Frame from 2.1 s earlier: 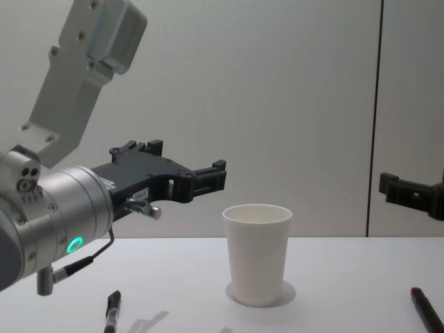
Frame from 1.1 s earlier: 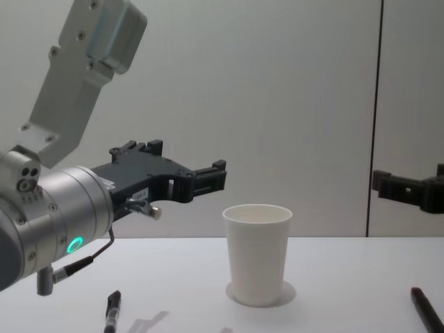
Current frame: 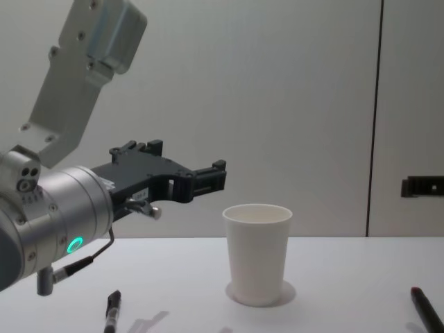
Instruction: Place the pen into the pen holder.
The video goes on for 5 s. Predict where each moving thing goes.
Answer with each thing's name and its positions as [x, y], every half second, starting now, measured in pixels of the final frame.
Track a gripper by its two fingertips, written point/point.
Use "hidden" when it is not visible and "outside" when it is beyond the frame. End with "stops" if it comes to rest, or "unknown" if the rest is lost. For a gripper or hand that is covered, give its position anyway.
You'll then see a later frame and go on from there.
right gripper: [405, 188]/[443, 182] [399, 210]/[443, 206] [391, 243]/[443, 241] [400, 265]/[443, 264] [407, 270]/[443, 271] [404, 272]/[443, 275] [391, 282]/[443, 286] [386, 288]/[443, 293] [384, 290]/[443, 297] [380, 295]/[441, 302] [388, 298]/[429, 302]

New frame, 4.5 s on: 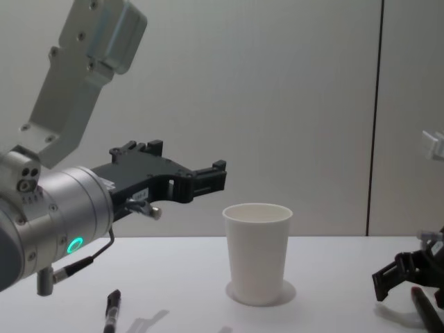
black marker with red ends: [432, 321] [432, 321] [430, 320] [428, 314] [425, 283] [419, 249] [407, 209] [390, 168] [362, 134] [327, 104] [294, 95]
right gripper: [380, 296]/[441, 302] [389, 298]/[428, 301] [403, 301]/[418, 300] [402, 296]/[415, 293] [398, 261]/[410, 257] [390, 222]/[401, 217] [375, 177]/[387, 171] [360, 137]/[373, 131] [336, 102]/[350, 96] [306, 71]/[321, 64] [277, 61]/[293, 55]

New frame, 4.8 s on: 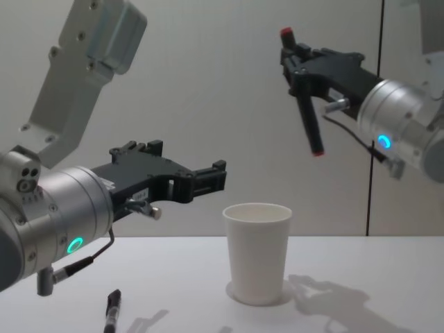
black marker with red ends: [302, 92] [279, 104] [269, 126] [262, 147] [256, 183] [249, 215] [244, 238] stops
right gripper: [284, 58]/[300, 51] [264, 69]/[280, 63] [255, 92]/[271, 87] [248, 112]/[264, 108] [242, 125]/[260, 122] [234, 132]/[268, 128] [235, 134]/[285, 129] [265, 132]/[317, 127] [294, 130]/[350, 126] [338, 151]/[397, 147] [380, 182]/[440, 179]

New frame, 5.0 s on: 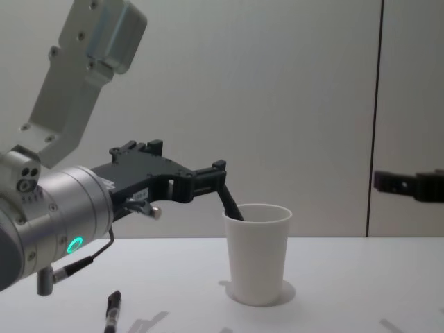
left gripper: [157, 146]/[221, 167] [157, 146]/[221, 167] [156, 148]/[220, 170] [145, 162]/[208, 183] [115, 185]/[178, 204] [90, 201]/[153, 223] [85, 226]/[146, 244] [80, 245]/[141, 265] [75, 263]/[136, 285] [74, 280]/[135, 304] [77, 291]/[139, 316]
right gripper: [378, 180]/[440, 177] [404, 206]/[443, 205] [413, 214]/[443, 213] [415, 216]/[443, 215] stops

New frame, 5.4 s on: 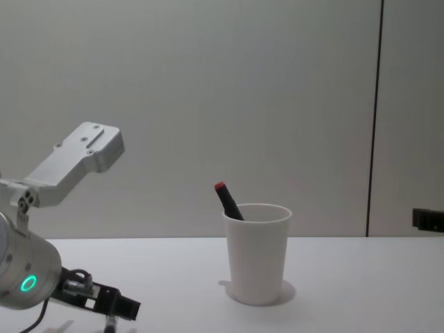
black ballpoint pen: [111, 321] [111, 321] [111, 321] [106, 322] [101, 322] [100, 321] [97, 281] [99, 234] [131, 194] [164, 155] [206, 135]
left gripper: [75, 291]/[136, 310] [72, 293]/[134, 310] [74, 306]/[135, 320] [88, 311]/[123, 319] [103, 316]/[112, 318] [101, 314]/[111, 316] [99, 274]/[109, 278] [99, 228]/[108, 232] [129, 190]/[139, 194] [159, 153]/[169, 156] [198, 134]/[208, 138]

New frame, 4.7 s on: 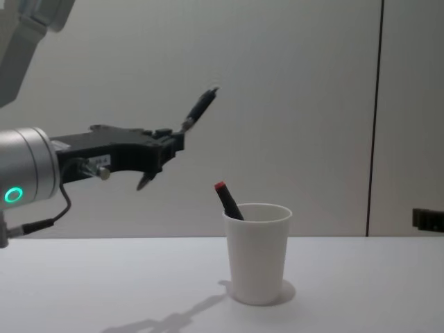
black ballpoint pen: [178, 139] [225, 132] [268, 131] [293, 134] [305, 140] [318, 146] [323, 148] stops
left gripper: [171, 137]/[181, 141] [216, 132]/[226, 136] [258, 131]/[268, 136] [282, 135]/[291, 141] [294, 140]/[304, 146] [307, 145]/[317, 151] [313, 147]/[323, 154] stops
right gripper: [416, 217]/[443, 216] [416, 217]/[443, 216] [416, 217]/[443, 216] [415, 217]/[443, 216] [415, 217]/[443, 216] [415, 217]/[443, 216] [411, 206]/[443, 207] [411, 184]/[443, 187] [427, 159]/[443, 165] outside [439, 139]/[443, 153]

